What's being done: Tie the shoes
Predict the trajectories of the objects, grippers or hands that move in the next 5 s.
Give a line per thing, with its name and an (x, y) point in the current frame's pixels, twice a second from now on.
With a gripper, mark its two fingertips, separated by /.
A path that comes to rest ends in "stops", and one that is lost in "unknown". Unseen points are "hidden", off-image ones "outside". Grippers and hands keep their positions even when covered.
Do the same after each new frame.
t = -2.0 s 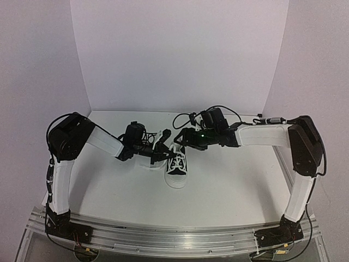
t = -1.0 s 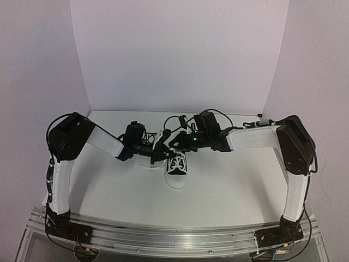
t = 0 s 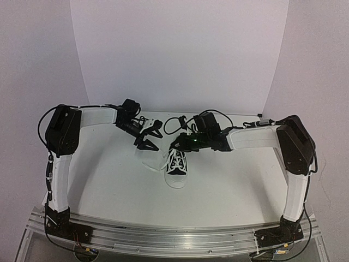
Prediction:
white shoelace: (168, 161) (168, 161) (168, 160) (168, 159) (168, 158) (171, 160) (175, 164) (178, 171) stops
robot's left gripper: (162, 138)/(158, 150) (157, 140)/(155, 150) (156, 150)/(156, 150) (150, 151)/(150, 152) (148, 149)/(148, 149) (177, 173)/(177, 173) (197, 177)/(197, 177) (195, 180)/(188, 193) (163, 142)/(162, 148) (164, 155)/(167, 160) (170, 153)/(173, 155)
robot's right gripper: (172, 146)/(172, 146) (172, 146)/(172, 146) (171, 145)/(172, 145) (171, 140)/(171, 140) (170, 138)/(170, 138) (166, 141)/(166, 141) (164, 142)/(164, 142) (166, 147)/(166, 147) (166, 146)/(166, 146) (166, 144)/(166, 144) (167, 143)/(167, 143)

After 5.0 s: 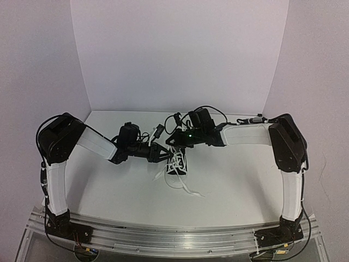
robot's left gripper: (170, 153)/(173, 155) (172, 151)/(172, 151) (170, 150)/(170, 150) (168, 153)/(168, 153) (168, 153)/(168, 153) (166, 158)/(166, 158) (167, 162)/(167, 162) (166, 163)/(166, 170) (155, 147)/(151, 160) (175, 144)/(173, 153) (179, 152)/(178, 157)
robot's right gripper: (167, 143)/(167, 143) (166, 143)/(166, 143) (170, 135)/(181, 137) (171, 166)/(180, 165) (175, 173)/(179, 172) (180, 172)/(180, 172) (184, 157)/(184, 157) (181, 156)/(181, 156) (181, 159)/(182, 159) stops

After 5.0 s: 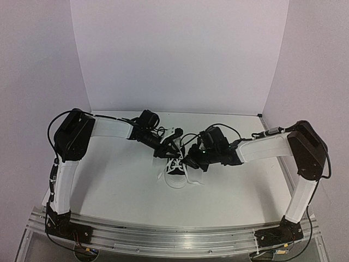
robot's left gripper: (179, 152)/(178, 157) (179, 147)/(178, 151) (177, 154)/(177, 154) (177, 152)/(177, 153) (176, 153)/(176, 153) (174, 154)/(174, 155) (173, 147)/(172, 152) (171, 146)/(171, 150) (172, 152)/(171, 157) stops
robot's right gripper: (183, 161)/(183, 162) (183, 163)/(183, 163) (183, 163)/(183, 163) (178, 160)/(179, 160) (177, 155)/(177, 155) (176, 152)/(176, 152) (176, 154)/(176, 154) (174, 152)/(174, 152) stops

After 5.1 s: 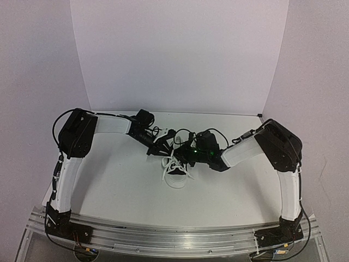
robot's left gripper: (173, 153)/(172, 156) (174, 156)/(174, 156) (174, 154)/(174, 154) (173, 151)/(173, 151) (173, 151)/(173, 151) (173, 151)/(173, 151) (173, 151)/(173, 151) (173, 151)/(173, 151) (173, 151)/(173, 151) (173, 151)/(173, 151) (173, 145)/(173, 145)
robot's right gripper: (172, 152)/(173, 153) (173, 151)/(175, 154) (174, 150)/(178, 154) (177, 150)/(182, 155) (180, 155)/(189, 158) (183, 159)/(196, 161) (163, 164)/(180, 166) (163, 161)/(176, 163) (167, 163)/(177, 164) (172, 163)/(172, 163) (176, 173)/(176, 173)

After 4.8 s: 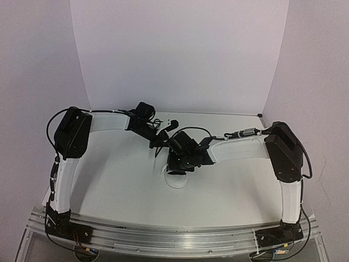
robot's left gripper: (173, 146)/(173, 146) (173, 143)/(173, 143) (173, 140)/(173, 140) (171, 140)/(171, 140) (171, 138)/(171, 138) (168, 141)/(168, 141) (166, 139)/(166, 139) (165, 140)/(165, 140) (163, 140)/(163, 140) (161, 146)/(162, 146) (158, 141)/(159, 149)
robot's right gripper: (173, 166)/(173, 166) (177, 175)/(177, 175) (177, 177)/(178, 177) (177, 177)/(178, 177) (176, 174)/(176, 175) (181, 181)/(182, 181) (181, 181)/(182, 181) (181, 180)/(181, 181) (160, 159)/(161, 160) (153, 154)/(165, 162) (177, 151)/(183, 154)

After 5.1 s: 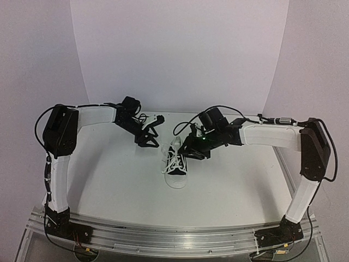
white shoelace: (172, 160) (172, 160) (172, 160) (173, 161) (175, 161) (175, 160) (175, 161) (175, 161) (176, 162) (178, 162) (179, 162)
robot's left gripper: (157, 137)/(158, 146) (157, 150)/(156, 158) (166, 169)/(164, 179) (167, 172)/(167, 172) (171, 163)/(171, 163) (170, 161)/(170, 162) (169, 161)/(169, 161) (169, 162)/(169, 162) (169, 162)/(169, 163) (168, 163)/(168, 163) (174, 161)/(174, 161)
robot's right gripper: (178, 153)/(185, 156) (176, 167)/(179, 169) (173, 166)/(177, 168) (176, 167)/(181, 169) (178, 164)/(182, 166) (173, 160)/(179, 163) (174, 161)/(178, 163) (176, 161)/(176, 161) (185, 165)/(186, 166) (191, 168)/(191, 168) (190, 166)/(198, 170)

